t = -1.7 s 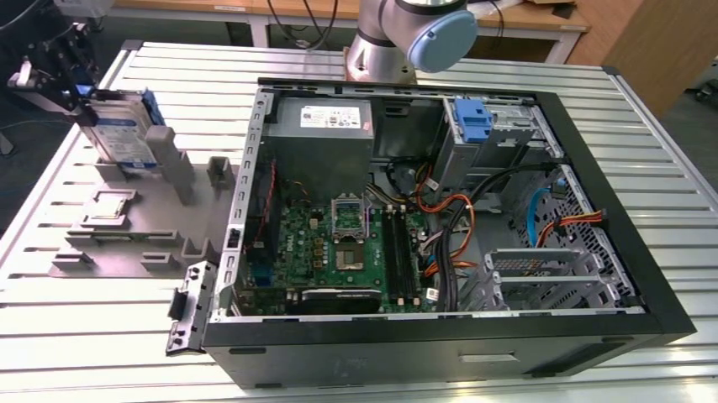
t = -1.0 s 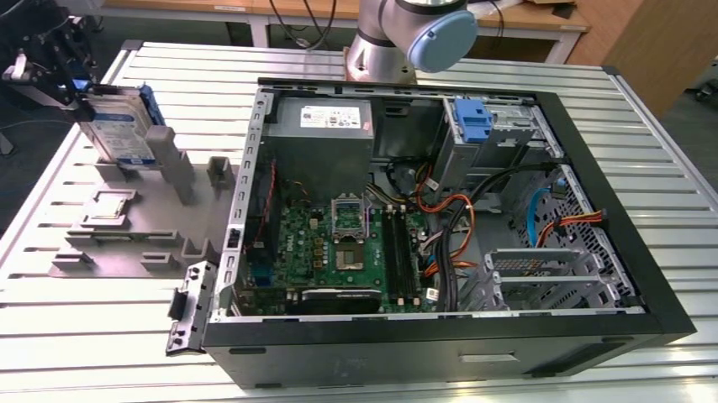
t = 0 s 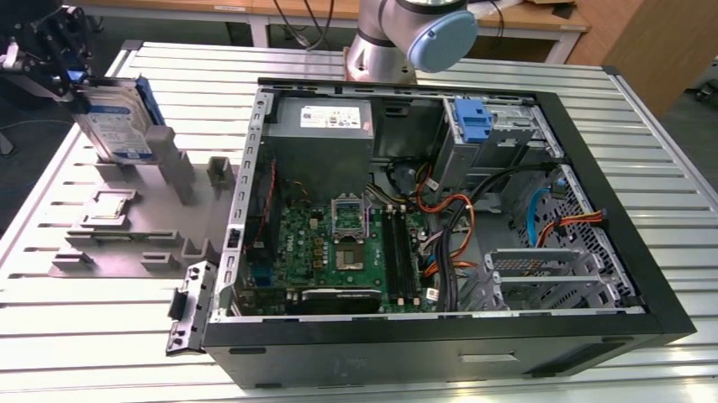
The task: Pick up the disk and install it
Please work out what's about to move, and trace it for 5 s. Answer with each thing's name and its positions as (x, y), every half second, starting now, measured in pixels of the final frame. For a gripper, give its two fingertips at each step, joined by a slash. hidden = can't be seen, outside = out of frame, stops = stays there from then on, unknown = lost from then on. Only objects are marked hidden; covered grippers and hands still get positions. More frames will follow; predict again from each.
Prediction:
hard disk in blue caddy: (123, 122) (123, 120) (122, 118) (121, 118) (120, 115) (119, 113) (118, 111) (117, 109) (115, 107) stops
gripper: (83, 113)/(92, 99) (80, 109)/(90, 96) (80, 109)/(90, 95) (79, 108)/(89, 95) (78, 106)/(88, 92) (76, 103)/(86, 90) (75, 100)/(85, 87) (73, 98)/(83, 85) (72, 96)/(82, 83) (70, 93)/(80, 80) (68, 91)/(79, 77)

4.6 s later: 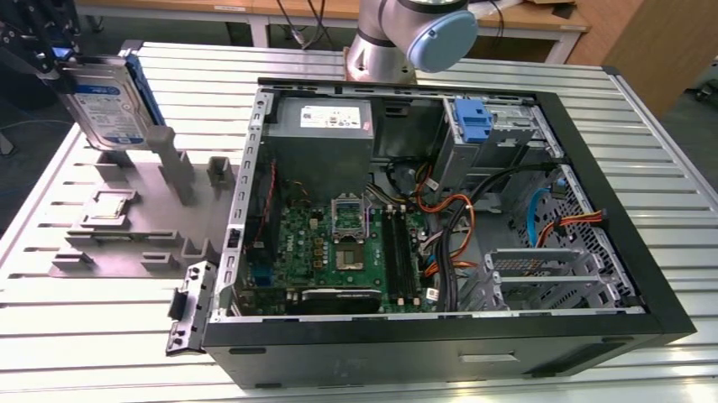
hard disk in blue caddy: (113, 104) (112, 102) (111, 100) (110, 98) (109, 95) (108, 93) stops
gripper: (70, 93)/(80, 79) (68, 90)/(78, 77) (66, 87)/(76, 74) (64, 85)/(75, 71) (62, 82)/(73, 69) (61, 79)/(72, 66) stops

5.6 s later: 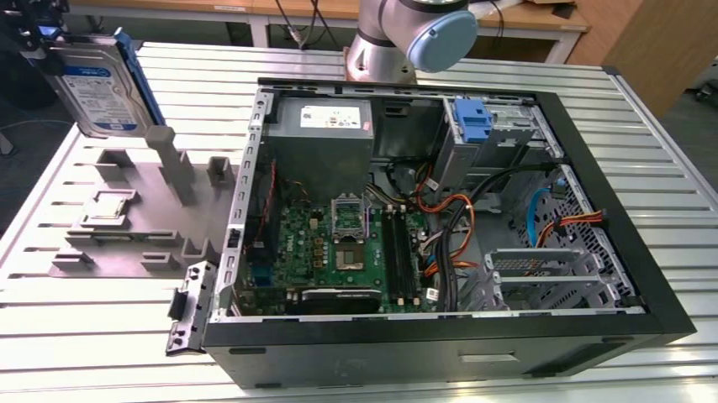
hard disk in blue caddy: (105, 87) (104, 86) (103, 84) (102, 82) (100, 79) (99, 76) (98, 73) (96, 71) (95, 68) stops
gripper: (58, 75)/(69, 61) (57, 73)/(68, 60) (56, 72)/(67, 58) (54, 70)/(66, 56) (53, 67)/(64, 54) (50, 63)/(62, 50) (47, 59)/(59, 46) (45, 56)/(58, 43) (44, 53)/(56, 40) (42, 51)/(55, 38) (40, 48)/(53, 35)

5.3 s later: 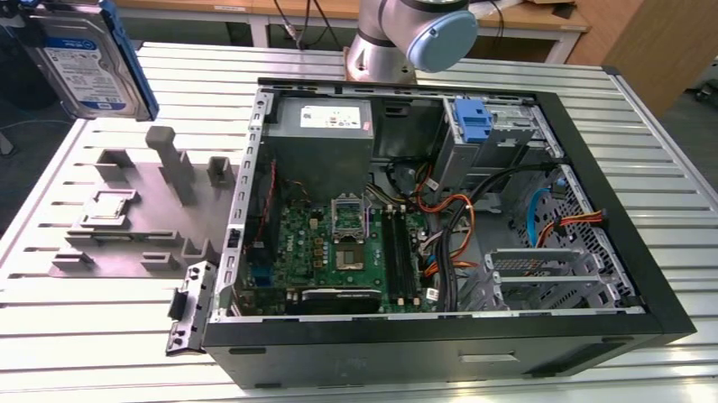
hard disk in blue caddy: (92, 63) (92, 62) (92, 61) (92, 61) (90, 58) (88, 54) (88, 51) (87, 48) (85, 44) (84, 41) (82, 37)
gripper: (39, 46)/(52, 33) (39, 46)/(52, 33) (39, 46)/(51, 32) (38, 45)/(51, 32) (36, 41)/(49, 28) (33, 36)/(46, 23) (30, 32)/(43, 19) (28, 29)/(42, 16) (25, 25)/(39, 13) (23, 21)/(37, 8) (20, 17)/(34, 4)

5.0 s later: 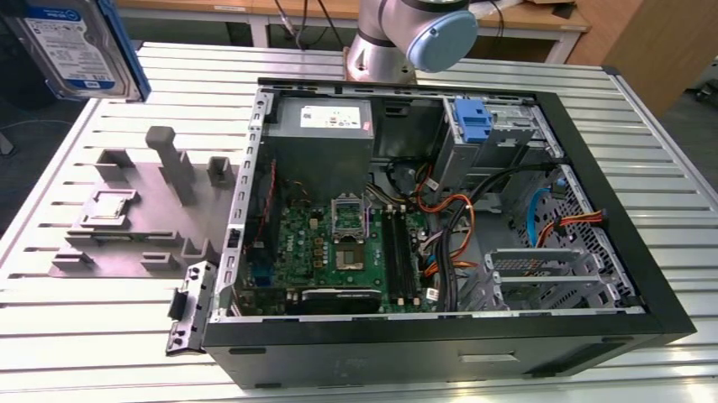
hard disk in blue caddy: (82, 37) (81, 34) (80, 30) (79, 27) (78, 23) (76, 19) (75, 15) (73, 12) (72, 9) stops
gripper: (20, 17)/(34, 4) (18, 13)/(32, 0) (15, 9)/outside (13, 5)/outside (10, 1)/outside outside outside outside outside outside outside

